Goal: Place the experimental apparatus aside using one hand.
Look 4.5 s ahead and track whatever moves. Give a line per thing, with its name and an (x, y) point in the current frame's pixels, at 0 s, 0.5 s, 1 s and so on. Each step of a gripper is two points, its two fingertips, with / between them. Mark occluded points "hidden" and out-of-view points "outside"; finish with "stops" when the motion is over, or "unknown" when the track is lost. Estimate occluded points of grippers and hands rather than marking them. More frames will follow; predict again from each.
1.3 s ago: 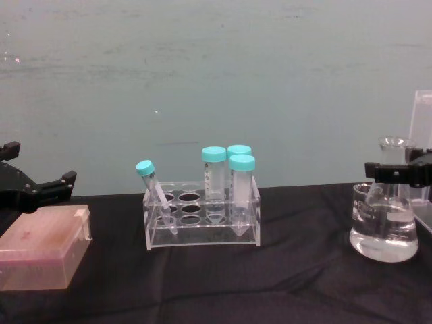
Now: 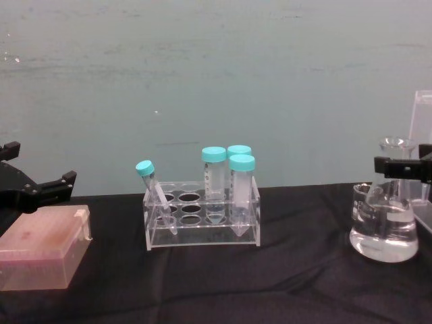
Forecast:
robot's right gripper: (379, 165)/(422, 151) (386, 165)/(430, 152) (396, 166)/outside (370, 173)/(411, 155) (340, 188)/(375, 164) (336, 191)/(370, 166) stops

